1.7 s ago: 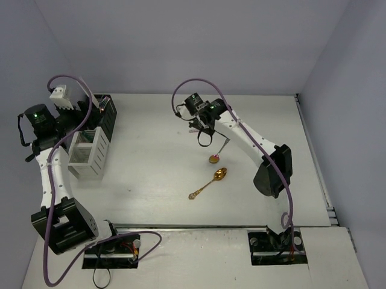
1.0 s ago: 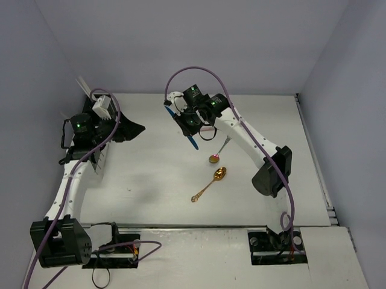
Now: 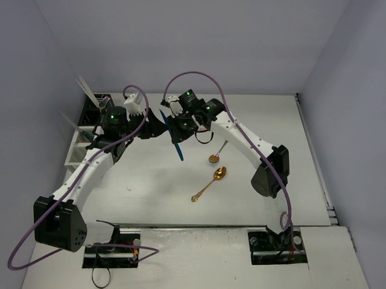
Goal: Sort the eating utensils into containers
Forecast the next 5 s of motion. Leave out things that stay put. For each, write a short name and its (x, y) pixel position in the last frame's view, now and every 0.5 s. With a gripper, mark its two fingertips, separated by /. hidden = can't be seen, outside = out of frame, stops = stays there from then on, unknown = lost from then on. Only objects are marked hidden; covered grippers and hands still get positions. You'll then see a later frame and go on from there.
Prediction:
blue plastic knife: (172, 135) (168, 138) (148, 139) (103, 126) (77, 112) (79, 122) (81, 128) stops
robot's left gripper: (159, 127)/(168, 126) (163, 128)/(166, 127) (154, 133)/(156, 132) (95, 114)/(97, 114) (71, 97)/(73, 96) (72, 105)/(73, 105) (70, 113)/(81, 113) (156, 120)/(164, 128) (197, 170)/(205, 179) (204, 181)/(212, 190) (204, 179)/(208, 184)
robot's right gripper: (173, 142)/(175, 141) (169, 146)/(171, 144) (165, 148)/(178, 137) (197, 131)/(212, 122) (201, 132)/(216, 123) (204, 136)/(218, 126) (206, 142)/(219, 133) (247, 126)/(261, 128) (251, 130)/(265, 132) stops

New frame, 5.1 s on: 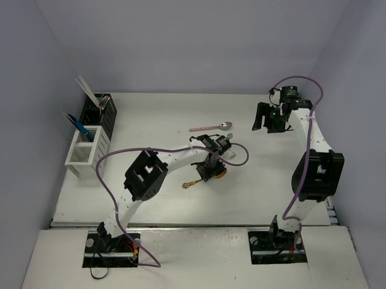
ornate gold spoon: (206, 178) (189, 176) (176, 176) (177, 175) (176, 173) (144, 149) (89, 134) (74, 131) (72, 137) (77, 147) (90, 151)
robot's left gripper: (203, 179)/(206, 182) (185, 176)/(186, 178) (174, 176)/(178, 181) (178, 169)/(182, 173) (178, 170)/(180, 171) (142, 135)/(144, 136) (81, 127)/(84, 127) (71, 123)/(73, 123) (68, 128)/(70, 128) (70, 135)/(85, 134) (86, 109)/(108, 112)

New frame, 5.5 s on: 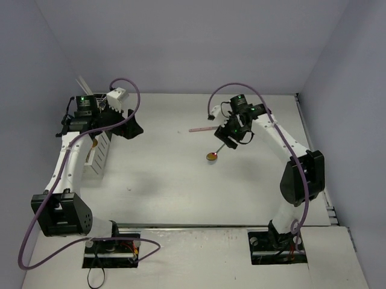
iridescent spoon: (220, 149) (220, 149) (220, 149) (220, 149) (220, 149) (213, 156) (197, 163) (187, 148) (181, 134) (174, 136) (169, 138)
robot's left gripper: (129, 123)/(144, 130) (139, 136)/(151, 143) (143, 142)/(154, 148) (143, 146)/(154, 153) (143, 146)/(155, 152) (142, 142)/(154, 148) (130, 132)/(143, 135) (128, 126)/(142, 127) (141, 129)/(153, 127) (153, 135)/(162, 131) (155, 135)/(163, 131)
robot's right gripper: (230, 146)/(236, 133) (229, 151)/(226, 143) (226, 151)/(222, 146) (224, 148)/(220, 144) (224, 148)/(220, 145) (219, 151)/(218, 150) (203, 173)/(202, 171) (189, 153)/(189, 152) (184, 140)/(185, 139) (175, 140)/(176, 139) (171, 143)/(172, 142)

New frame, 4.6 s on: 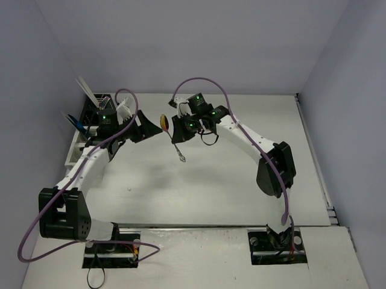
iridescent spoon: (172, 137) (169, 138) (162, 140) (147, 142) (120, 145) (99, 141) (84, 132) (81, 126) (85, 136) (89, 146) (92, 147)
robot's left gripper: (154, 133)/(162, 129) (156, 135)/(162, 131) (156, 140)/(162, 137) (157, 138)/(159, 138) (123, 140)/(125, 140) (97, 135)/(99, 135) (80, 129)/(83, 129) (79, 118)/(82, 119) (87, 132)/(89, 133) (82, 134)/(93, 140) (74, 116)/(89, 122)
robot's right gripper: (173, 142)/(174, 141) (169, 144)/(170, 143) (162, 145)/(163, 145) (157, 148)/(162, 145) (173, 142)/(183, 137) (183, 140)/(192, 134) (185, 138)/(193, 133) (189, 136)/(196, 130) (191, 135)/(199, 129) (195, 136)/(202, 130) (210, 124)/(213, 123)

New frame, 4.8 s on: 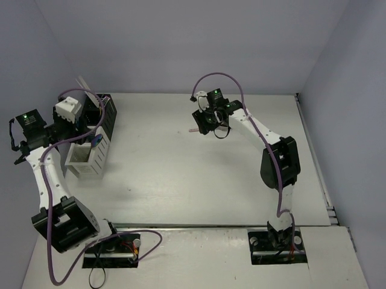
pink-handled silver spoon: (212, 128) (212, 128) (212, 130) (216, 140) (218, 141) (219, 141) (219, 141) (218, 141) (196, 155) (172, 177) (172, 174)
robot's left gripper: (77, 124)/(91, 130) (76, 118)/(92, 124) (76, 118)/(93, 123) (110, 112)/(124, 120) (152, 122)/(165, 127) (198, 137)/(208, 143) (209, 144)/(218, 149) (210, 144)/(216, 149) (191, 157)/(193, 159) (162, 175)/(170, 187) (178, 167)/(181, 171)
robot's right gripper: (201, 132)/(207, 127) (207, 118)/(209, 118) (205, 124)/(206, 124) (205, 146)/(206, 146) (218, 113)/(220, 113) (263, 113)/(272, 116) (267, 115)/(276, 118) (267, 115)/(276, 118) stops

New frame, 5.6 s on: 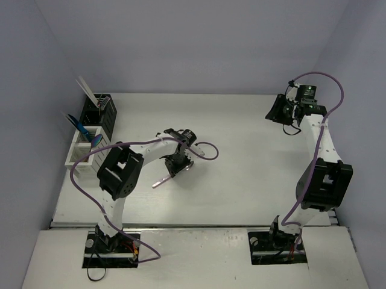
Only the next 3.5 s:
pink-handled silver spoon: (173, 174) (163, 130) (83, 138) (83, 140) (81, 137) (83, 141) (84, 145) (85, 147)
robot's left gripper: (172, 174)/(173, 176) (161, 128)/(164, 129) (83, 138)/(86, 138) (80, 139)/(83, 139) (79, 136)/(82, 135) (83, 137)/(86, 137) (83, 141)/(92, 143) (96, 115)/(116, 124)
robot's right gripper: (267, 117)/(273, 119) (271, 111)/(276, 113) (259, 112)/(265, 113) (257, 115)/(262, 116) (256, 117)/(261, 118) (253, 118)/(258, 119) (250, 122)/(256, 123) (247, 121)/(262, 121)

